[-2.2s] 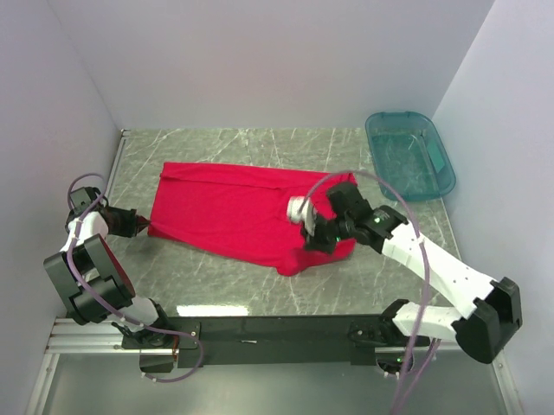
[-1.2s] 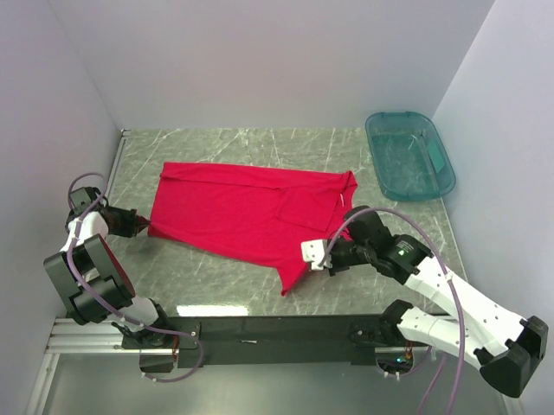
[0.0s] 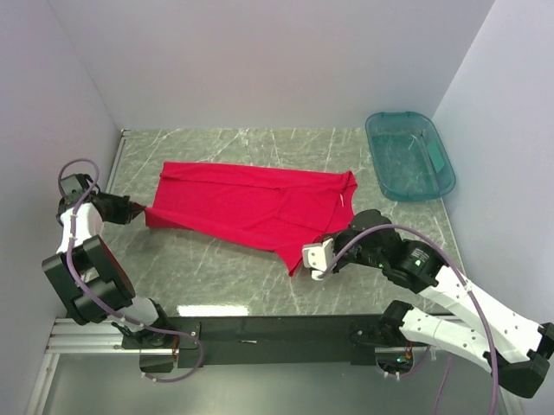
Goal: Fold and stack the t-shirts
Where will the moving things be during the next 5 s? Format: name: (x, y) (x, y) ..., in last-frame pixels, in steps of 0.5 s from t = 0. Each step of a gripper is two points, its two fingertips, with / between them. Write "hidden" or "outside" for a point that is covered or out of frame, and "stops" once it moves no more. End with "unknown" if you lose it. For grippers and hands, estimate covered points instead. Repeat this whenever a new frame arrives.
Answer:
robot's left gripper: (143, 207)/(143, 207) (143, 205)/(143, 205) (148, 218)/(148, 218) (148, 223)/(148, 223) (147, 214)/(147, 214) (153, 206)/(153, 206) (153, 200)/(153, 200) (156, 196)/(156, 196) stops
robot's right gripper: (321, 236)/(321, 236) (324, 226)/(324, 226) (324, 217)/(324, 217) (327, 211)/(327, 211) (330, 205)/(330, 205) (333, 194)/(333, 194) (334, 188)/(334, 188) (335, 185)/(335, 185) (334, 179)/(334, 179) (333, 178)/(333, 178) (331, 174)/(331, 174)

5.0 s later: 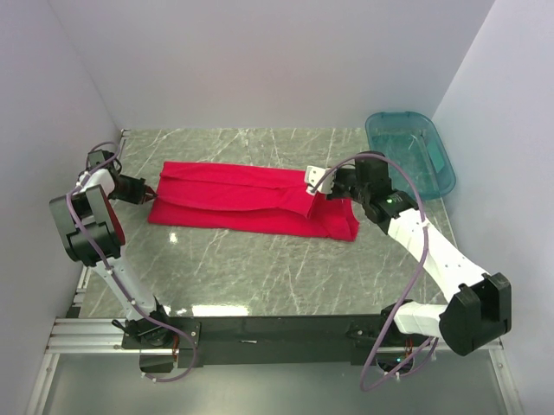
robot's left gripper: (156, 196)/(156, 196) (157, 194)/(157, 194) (157, 190)/(157, 190) (149, 186)/(154, 173) (145, 188)/(153, 173) (152, 204)/(162, 190) (157, 214)/(166, 200) (157, 213)/(167, 200) (165, 222)/(174, 209) stops
robot's right gripper: (331, 174)/(331, 174) (333, 173)/(333, 173) (334, 172)/(334, 172) (332, 174)/(332, 174) (331, 172)/(331, 172) (330, 169)/(330, 169) (330, 165)/(330, 165) (331, 174)/(338, 159) (313, 211)/(315, 199) (315, 214)/(318, 205) (315, 203)/(315, 203)

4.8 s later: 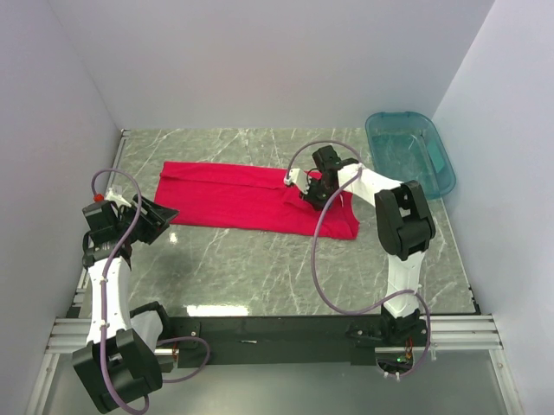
robot's left gripper: (168, 224)/(177, 211) (168, 224)/(177, 211) (168, 225)/(177, 212) (166, 223)/(176, 211) (174, 172)/(174, 172) (169, 182)/(169, 182) (169, 168)/(169, 168) (168, 176)/(170, 173) (160, 176)/(166, 171) (144, 178)/(149, 173) (153, 162)/(155, 160)
robot's right gripper: (316, 210)/(316, 209) (304, 182)/(308, 174) (302, 181)/(311, 169) (305, 221)/(311, 208) (309, 214)/(315, 201) (308, 216)/(314, 203) (308, 217)/(313, 204) stops

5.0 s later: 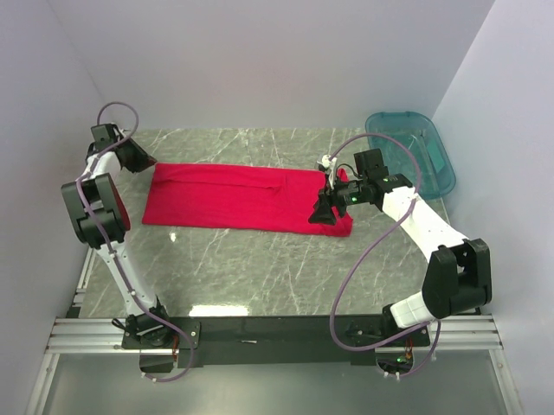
red t-shirt: (248, 199) (247, 200) (245, 204) (244, 206) (244, 206) (244, 206) (244, 206) (240, 204) (219, 194) stops
robot's left gripper: (154, 163)/(155, 161) (159, 179)/(159, 178) (149, 197)/(151, 195) (152, 157)/(159, 152) (261, 171)/(272, 173) (258, 161)/(269, 166) (261, 171)/(271, 176) (265, 173)/(265, 173) (233, 158)/(234, 158) (204, 150)/(222, 147) (111, 176)/(139, 160)
robot's right gripper: (308, 220)/(313, 208) (309, 220)/(313, 208) (309, 221)/(314, 209) (310, 221)/(314, 209) (316, 217)/(321, 205) (317, 217)/(322, 206) (318, 216)/(324, 205) (320, 216)/(325, 205) (320, 215)/(325, 205) (302, 237)/(304, 219) (215, 251)/(210, 231)

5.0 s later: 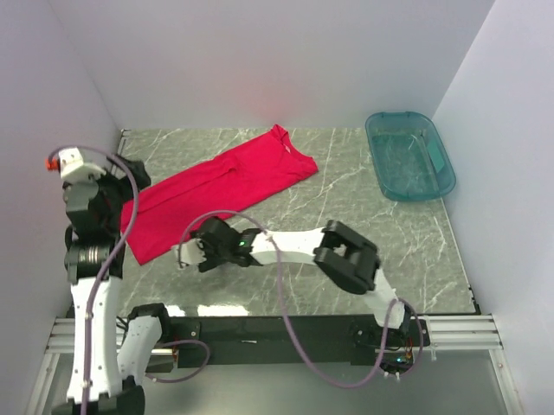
red t-shirt: (216, 192) (216, 192) (228, 209) (255, 227) (284, 246) (284, 245) (276, 238) (256, 220) (250, 215) stops
robot's left gripper: (111, 176)/(139, 160) (102, 200)/(131, 182) (108, 202)/(137, 185) (157, 191)/(179, 182) (231, 190)/(246, 184) (244, 182)/(255, 177) (245, 178)/(245, 178) (210, 158)/(210, 158) (186, 160)/(200, 153) (203, 189)/(227, 216) (206, 231)/(219, 262)
robot's right gripper: (215, 251)/(210, 231) (196, 233)/(194, 221) (227, 246)/(227, 246) (310, 272)/(310, 272) (326, 269)/(325, 244) (327, 220)/(342, 200) (326, 217)/(341, 198) (328, 216)/(343, 198) (321, 250)/(324, 222) (301, 286)/(291, 259) (299, 287)/(294, 275)

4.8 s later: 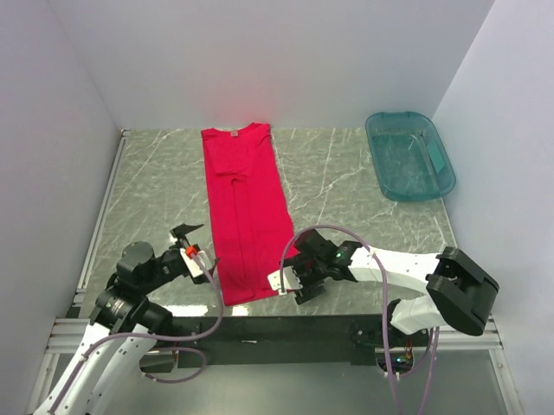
red t-shirt: (250, 215) (250, 214) (249, 213) (248, 212) (248, 211) (248, 202) (247, 186) (246, 181) stops
robot's left gripper: (204, 225)/(219, 256) (225, 249)/(230, 281) (245, 286)/(240, 304) (247, 286)/(241, 306) (245, 297)/(245, 297) (241, 268)/(241, 268) (230, 195)/(230, 195) (227, 181)/(227, 181) (226, 176)/(226, 176) (223, 173)/(223, 173) (206, 152)/(222, 168)
robot's right gripper: (302, 292)/(292, 271) (296, 280)/(296, 279) (295, 272)/(295, 272) (295, 273)/(295, 272) (295, 273)/(295, 272) (290, 248)/(290, 248) (276, 187)/(276, 187) (271, 178)/(271, 178) (270, 172)/(270, 171) (269, 171)/(270, 171) (266, 170)/(279, 153)

